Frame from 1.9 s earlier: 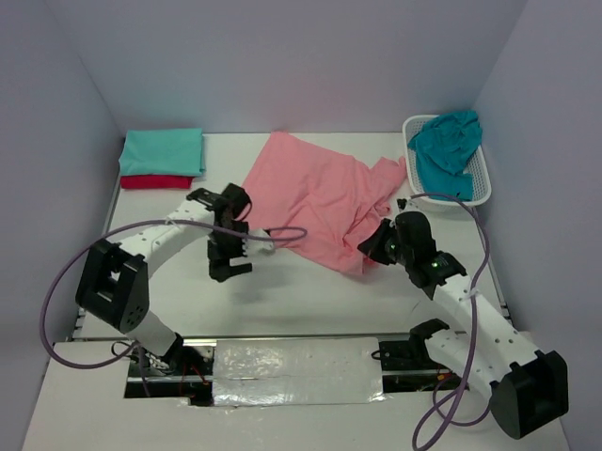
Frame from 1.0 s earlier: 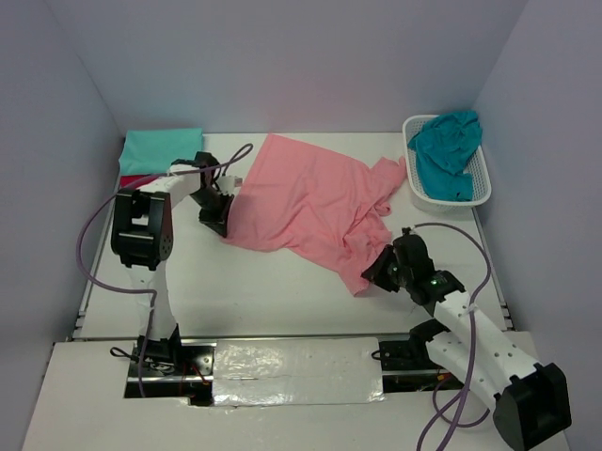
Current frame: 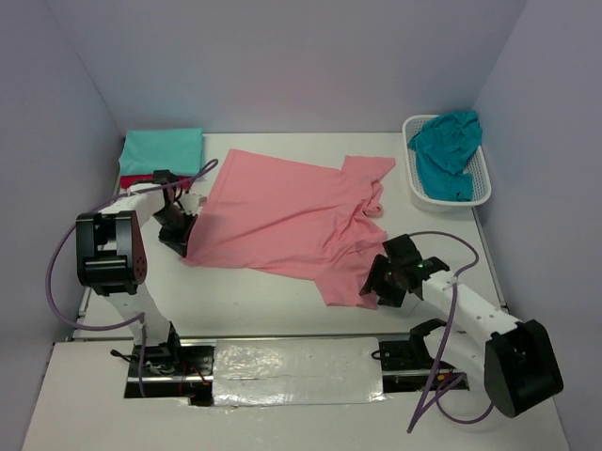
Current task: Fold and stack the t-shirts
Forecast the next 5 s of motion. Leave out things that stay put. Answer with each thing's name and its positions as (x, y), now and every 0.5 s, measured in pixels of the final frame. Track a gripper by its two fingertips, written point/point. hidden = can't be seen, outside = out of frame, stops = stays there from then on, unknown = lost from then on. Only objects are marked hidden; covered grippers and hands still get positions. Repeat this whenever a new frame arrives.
pink t-shirt: (293, 221) (293, 220) (290, 188) (282, 107) (289, 172) (286, 221) (283, 217) (293, 168) (323, 124) (323, 167) (292, 238)
robot's left gripper: (185, 255)/(185, 255) (183, 240)/(183, 240) (180, 203)/(180, 203) (150, 62)/(150, 62) (171, 174)/(171, 174) (172, 280)/(172, 280) (161, 267)/(161, 267) (197, 138)/(197, 138) (176, 46)/(176, 46) (190, 176)/(190, 176) (180, 259)/(180, 259)
robot's right gripper: (361, 293)/(378, 302) (368, 299)/(368, 299) (365, 226)/(365, 226) (418, 74)/(418, 74) (392, 182)/(392, 182) (366, 279)/(366, 279) (372, 266)/(372, 266) (373, 102)/(373, 102) (454, 22)/(454, 22) (400, 198)/(400, 198) (379, 266)/(379, 266)

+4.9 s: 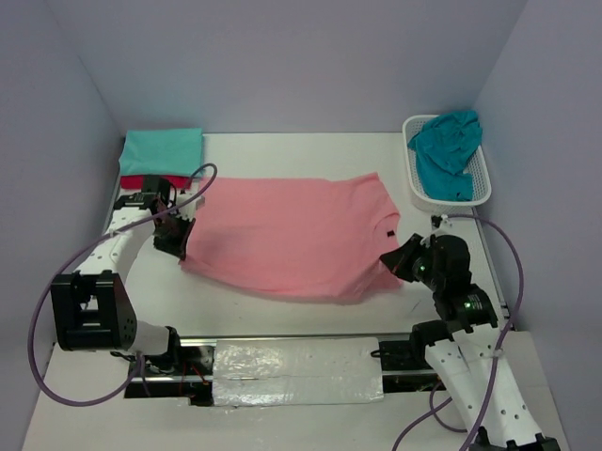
robot's left gripper: (184, 257)/(184, 257) (178, 258)/(178, 258) (177, 256)/(177, 256) (179, 259)/(185, 260) (154, 233)/(166, 236) (163, 266)/(179, 270) (171, 286)/(171, 286) (158, 284)/(166, 288) (166, 232)/(175, 237) (188, 256)/(195, 261) (189, 250)/(196, 255)
robot's right gripper: (382, 256)/(382, 256) (374, 261)/(374, 261) (377, 247)/(377, 247) (379, 240)/(379, 240) (374, 228)/(389, 234) (378, 278)/(392, 286) (391, 282)/(391, 282) (391, 274)/(399, 281) (388, 231)/(404, 237) (330, 278)/(345, 271) (339, 272)/(344, 270)

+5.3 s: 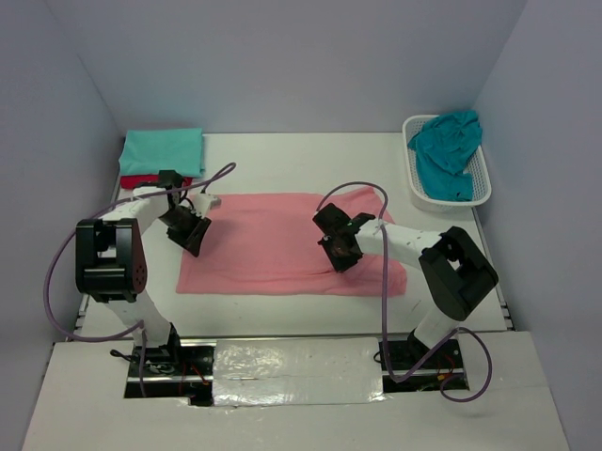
robot's left gripper: (191, 250)/(198, 255) (197, 253)/(197, 253) (189, 250)/(189, 250) (181, 250)/(181, 250) (172, 242)/(186, 247) (162, 263)/(179, 267) (180, 282)/(180, 282) (176, 283)/(176, 283) (163, 251)/(183, 260) (230, 175)/(233, 179) (330, 251)/(327, 264)
robot's right gripper: (341, 270)/(341, 270) (343, 268)/(343, 268) (344, 258)/(344, 258) (336, 248)/(336, 248) (325, 245)/(350, 240) (382, 274)/(398, 285) (388, 283)/(388, 283) (397, 277)/(398, 278) (399, 260)/(413, 274) (397, 237)/(403, 241) (376, 241)/(385, 244)

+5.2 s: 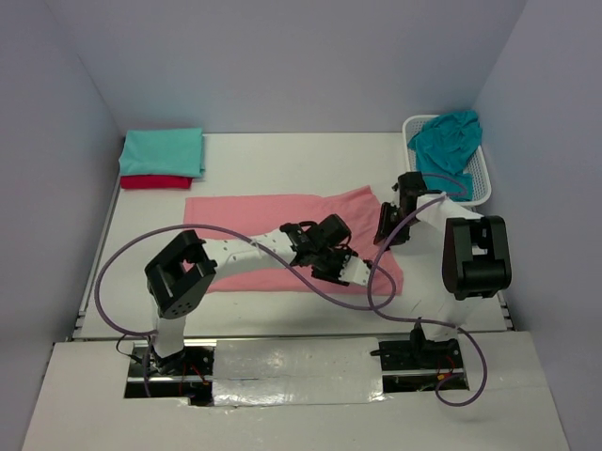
robot's left gripper: (338, 266)/(334, 278) (338, 267)/(336, 273) (340, 272)/(340, 272) (339, 256)/(339, 256) (337, 260)/(337, 260) (338, 259)/(338, 259) (338, 259)/(338, 259) (339, 258)/(339, 258) (331, 264)/(331, 264) (324, 276)/(324, 276) (327, 255)/(320, 268)
robot's right gripper: (375, 242)/(384, 244) (376, 242)/(383, 244) (380, 244)/(380, 244) (384, 239)/(384, 239) (380, 247)/(385, 249) (382, 246)/(384, 246) (383, 245)/(383, 246) (383, 245)/(383, 245) (385, 271)/(385, 271) (385, 283)/(385, 283) (377, 244)/(395, 250)

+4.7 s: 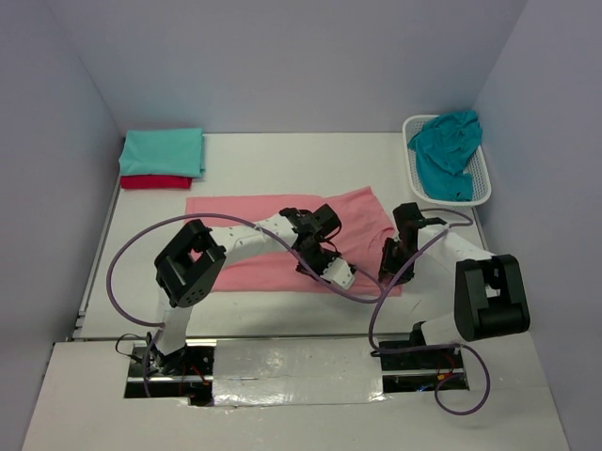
pink t-shirt: (290, 243) (290, 243) (290, 243) (290, 243) (290, 244) (289, 246) (291, 255) (290, 263) (287, 257) (289, 264) (290, 265)
robot's left gripper: (323, 274)/(318, 281) (313, 237)/(309, 247) (195, 185)/(204, 188) (184, 205)/(195, 204) (194, 201)/(197, 200) (197, 207)/(197, 207) (188, 235)/(188, 235) (180, 231)/(180, 231) (185, 207)/(185, 207) (184, 240)/(184, 240) (173, 231)/(177, 232)
robot's right gripper: (380, 281)/(390, 284) (373, 197)/(390, 203) (356, 175)/(373, 182) (359, 179)/(376, 185) (357, 191)/(361, 193) (365, 193)/(365, 193) (368, 233)/(368, 233) (375, 251)/(375, 251) (376, 225)/(376, 225) (381, 263)/(381, 263) (379, 265)/(379, 265)

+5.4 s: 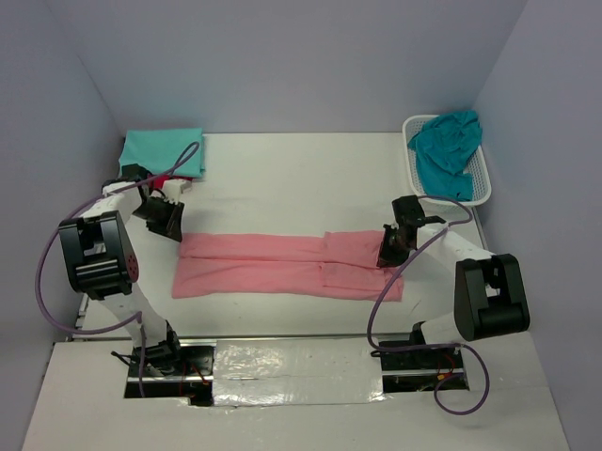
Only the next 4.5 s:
robot's left gripper: (178, 238)/(182, 239) (181, 244)/(187, 246) (182, 244)/(191, 246) (184, 232)/(184, 232) (186, 196)/(186, 196) (181, 239)/(181, 239) (182, 254)/(182, 254) (170, 247)/(174, 250) (217, 209)/(217, 209) (319, 227)/(323, 231)
robot's right gripper: (380, 265)/(380, 265) (380, 265)/(380, 265) (380, 266)/(380, 266) (380, 244)/(380, 244) (381, 197)/(381, 197) (385, 252)/(385, 252) (383, 260)/(383, 260) (379, 265)/(390, 269) (391, 236)/(395, 237) (380, 249)/(386, 252)

